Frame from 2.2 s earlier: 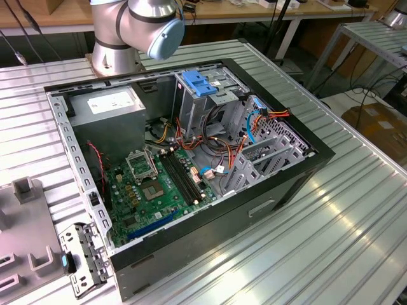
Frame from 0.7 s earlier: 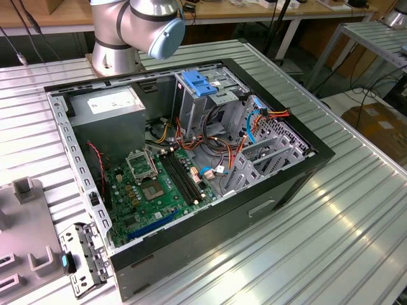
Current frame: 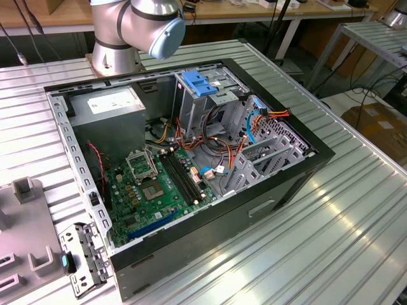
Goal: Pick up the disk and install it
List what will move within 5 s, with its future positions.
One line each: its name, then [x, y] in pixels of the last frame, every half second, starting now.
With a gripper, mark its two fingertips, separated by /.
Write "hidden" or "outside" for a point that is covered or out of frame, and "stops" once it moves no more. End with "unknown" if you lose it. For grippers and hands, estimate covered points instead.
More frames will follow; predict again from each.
hard disk in blue caddy: hidden hidden [2, 99] [4, 89] [6, 80] [8, 70] [11, 62] [15, 59] [18, 57] [22, 56] [26, 55]

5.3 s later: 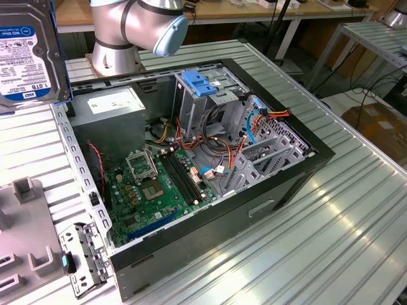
hard disk in blue caddy: [29, 55] [33, 54] [37, 54] [42, 54] [48, 53] [53, 54] [58, 56] [63, 59] [75, 59] [88, 59] [100, 58]
gripper: outside outside outside [2, 25]/[6, 36] [11, 25]/[15, 36] [17, 25]/[21, 36] [24, 29]/[28, 40] [30, 31]/[35, 42] [45, 32]/[51, 42] [58, 31]/[63, 42] [72, 31]/[78, 41]

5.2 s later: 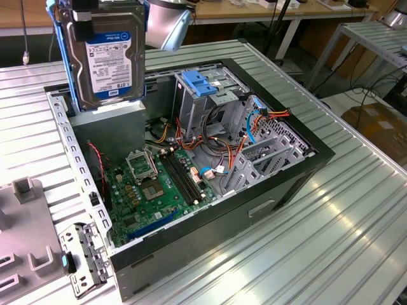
hard disk in blue caddy: [106, 57] [117, 56] [129, 55] [141, 54] [148, 53] [149, 53] [150, 53] [152, 55] [153, 58] [155, 60] [157, 62]
gripper: [78, 30]/[84, 41] [99, 30]/[106, 40] [110, 29]/[117, 39] [119, 29]/[127, 38] [127, 28]/[135, 38] [128, 28]/[136, 37] [128, 28]/[136, 37] [129, 30]/[137, 40] [132, 33]/[140, 43] [134, 35]/[142, 45] [135, 37]/[144, 47]

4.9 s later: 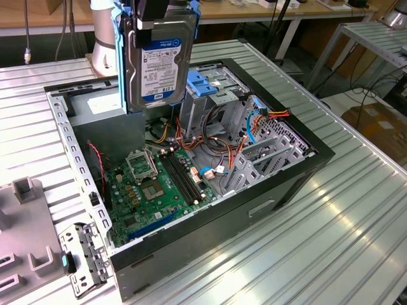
hard disk in blue caddy: [156, 62] [159, 64] [161, 67] [163, 69] [165, 73] [168, 77] [170, 79] [172, 79] [174, 79] stops
gripper: [135, 37]/[143, 47] [137, 40]/[146, 50] [139, 42]/[148, 52] [141, 44]/[150, 54] [143, 47]/[152, 58] [145, 50]/[155, 61] [148, 54]/[158, 65] [149, 54]/[158, 65] [149, 54]/[158, 65] [151, 53]/[161, 65] [156, 53]/[165, 64]

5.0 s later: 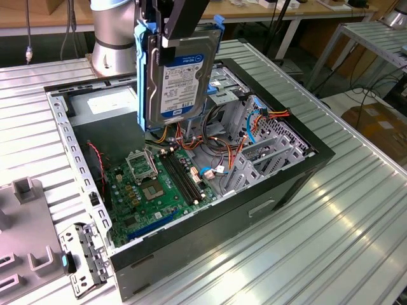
hard disk in blue caddy: [177, 79] [183, 77] [192, 76] [197, 76] [200, 77] [203, 80] [206, 84] [214, 88] [224, 91] [233, 95] [243, 99]
gripper: [156, 53]/[165, 64] [164, 52]/[174, 62] [175, 50]/[185, 61] [179, 50]/[189, 60] [182, 51]/[192, 62] [186, 54]/[196, 65] [189, 58]/[200, 69] [193, 62]/[204, 73] [197, 64]/[208, 76] [219, 64]/[231, 76] [233, 75]/[246, 86]

